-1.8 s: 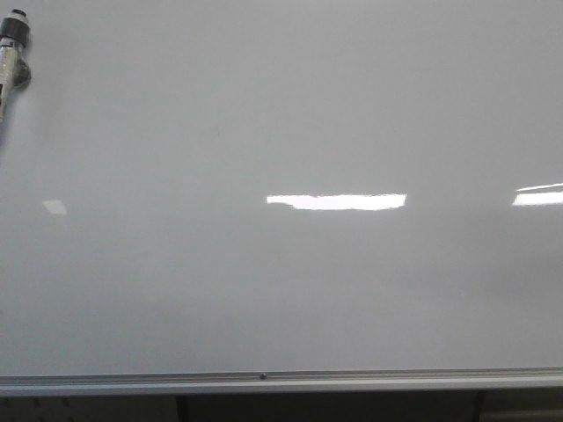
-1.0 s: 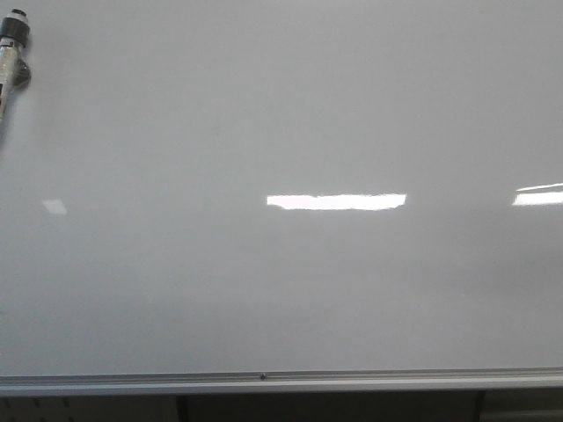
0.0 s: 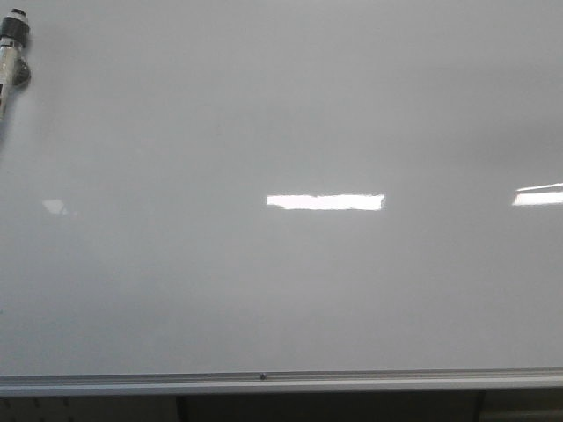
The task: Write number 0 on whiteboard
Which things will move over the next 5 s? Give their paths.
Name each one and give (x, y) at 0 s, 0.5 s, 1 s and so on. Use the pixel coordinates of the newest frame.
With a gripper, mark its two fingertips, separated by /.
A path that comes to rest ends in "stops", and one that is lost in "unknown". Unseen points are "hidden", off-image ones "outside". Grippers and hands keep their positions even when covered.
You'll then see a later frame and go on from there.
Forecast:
black and white marker with taped magnet: (10, 69) (10, 69) (10, 69) (10, 69) (9, 69) (10, 69) (18, 46) (122, 32) (198, 33) (236, 35) (236, 35)
left gripper: outside outside outside outside (37, 68)/(32, 113) (38, 68)/(23, 110) (31, 36)/(19, 88) (99, 69)/(89, 57) (155, 93)/(143, 58) (183, 102)/(171, 63) (183, 102)/(171, 63)
right gripper: outside outside outside outside outside outside outside outside outside (367, 40)/(335, 12) (324, 48)/(302, 15)

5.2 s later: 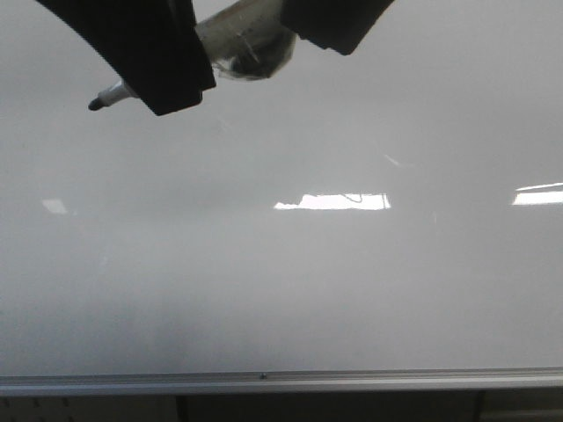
black and white marker with taped magnet: (236, 35) (430, 2) hidden (560, 21) (557, 24) (552, 38) (551, 40) (520, 86) (553, 91) hidden hidden
left gripper: (183, 102)/(171, 63) (25, 7)/(16, 1) outside outside outside outside outside outside outside outside outside
right gripper: (324, 46)/(304, 14) outside outside outside outside outside outside (523, 69)/(534, 126) outside outside outside

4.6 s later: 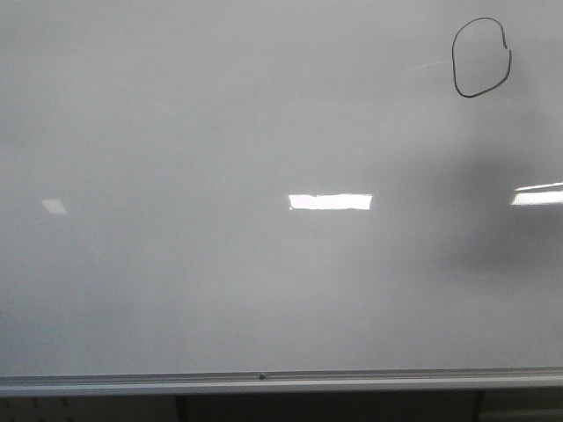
black and white marker with taped magnet: hidden hidden hidden (556, 21) (542, 60) (501, 50) (496, 48) (497, 47) hidden hidden hidden
left gripper: outside outside outside outside outside (400, 16)/(374, 53) (423, 108)/(403, 69) (420, 93)/(406, 62) outside outside outside

